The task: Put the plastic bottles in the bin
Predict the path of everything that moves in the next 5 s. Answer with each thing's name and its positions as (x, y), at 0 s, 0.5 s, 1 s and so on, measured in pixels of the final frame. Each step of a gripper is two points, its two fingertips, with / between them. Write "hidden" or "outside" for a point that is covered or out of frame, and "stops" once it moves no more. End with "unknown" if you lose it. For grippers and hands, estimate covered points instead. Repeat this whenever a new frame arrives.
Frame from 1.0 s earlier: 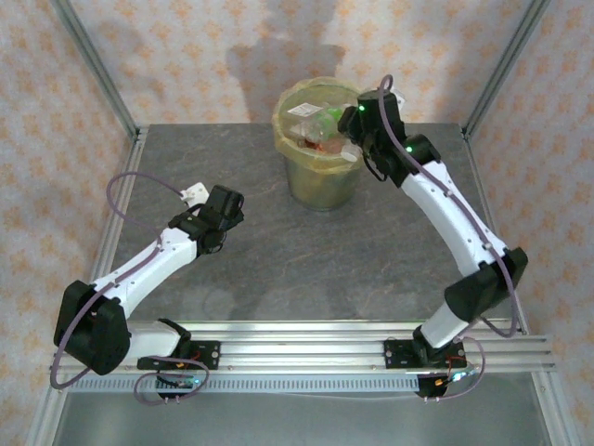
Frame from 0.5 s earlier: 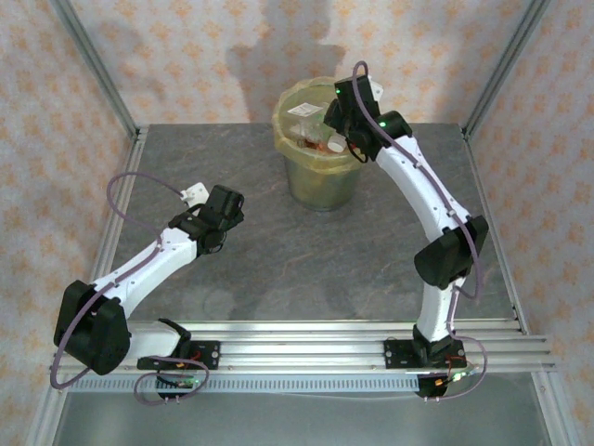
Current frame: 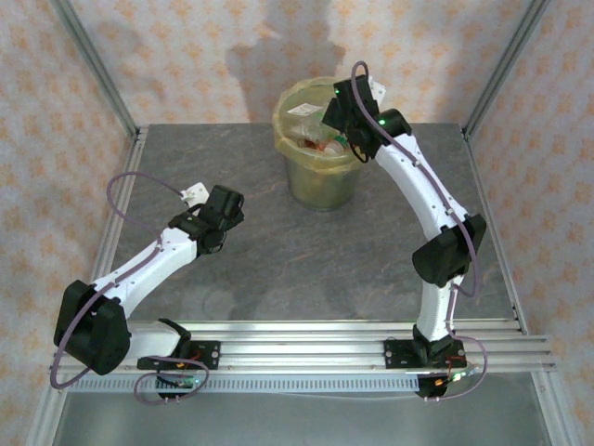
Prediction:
robot's left gripper: (196, 225)/(227, 208) (196, 225)/(227, 208) (176, 221)/(208, 202) (138, 234)/(170, 209) (116, 255)/(147, 226) (117, 261)/(147, 233) (129, 250)/(159, 228) (152, 236)/(185, 223) (168, 216)/(201, 209) stops
robot's right gripper: (336, 113)/(365, 126) (338, 102)/(370, 115) (353, 125)/(390, 138) (391, 179)/(427, 193) (394, 208)/(430, 219) (394, 212)/(430, 218) (403, 208)/(438, 217) (393, 208)/(427, 212) (391, 208)/(424, 211) (397, 206)/(429, 210) (401, 200)/(432, 207)

